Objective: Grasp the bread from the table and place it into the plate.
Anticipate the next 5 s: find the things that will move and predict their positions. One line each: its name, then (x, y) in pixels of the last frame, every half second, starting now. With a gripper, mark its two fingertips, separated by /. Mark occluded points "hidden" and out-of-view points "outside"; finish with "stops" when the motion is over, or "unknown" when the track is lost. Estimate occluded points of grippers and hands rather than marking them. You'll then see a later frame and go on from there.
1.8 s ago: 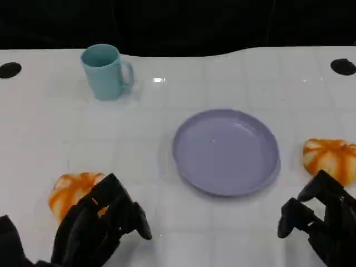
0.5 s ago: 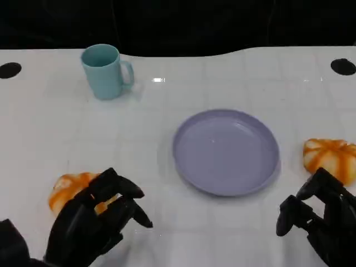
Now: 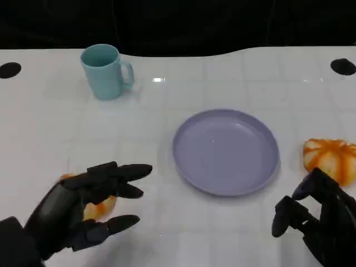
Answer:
orange striped bread bun: (83, 199) (83, 199) (83, 199) (83, 199) (83, 198) (84, 198) (85, 197) (86, 195) (90, 191) (101, 175) (117, 157)
left gripper: (139, 219)/(151, 168) (117, 226)/(135, 158) (99, 229)/(122, 149) (96, 218)/(121, 147) (95, 218)/(114, 160) (93, 217)/(108, 173) (93, 216)/(103, 180) (95, 213)/(103, 181) (100, 209)/(105, 180) (110, 195)/(114, 166) (126, 178)/(128, 148)

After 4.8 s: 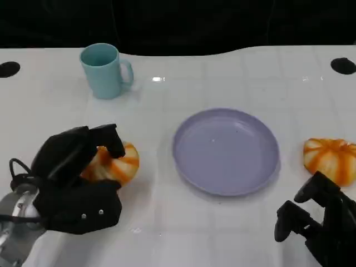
orange striped bread bun: (108, 165) (131, 146) (154, 131) (180, 127) (208, 128) (225, 135) (223, 146) (217, 157) (214, 162) stops
left gripper: (117, 185)/(119, 156) (139, 167)/(142, 138) (161, 151)/(165, 122) (185, 147)/(191, 118) (208, 146)/(219, 119) (223, 151)/(236, 125) (223, 153)/(239, 119) (220, 155)/(239, 109) (208, 157)/(227, 107) (197, 158)/(216, 111) (187, 164)/(202, 133)
right gripper: (278, 240)/(296, 201) (277, 242)/(294, 202) (277, 243)/(293, 203) (277, 245)/(293, 205) (276, 246)/(292, 207) stops

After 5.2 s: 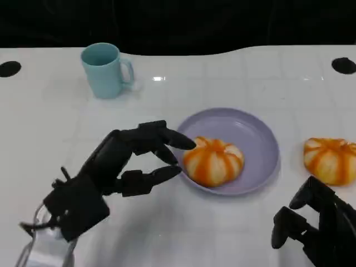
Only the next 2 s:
left gripper: (181, 169)/(195, 146) (170, 196)/(169, 169) (167, 215)/(159, 187) (163, 233)/(150, 205) (161, 244)/(145, 216)

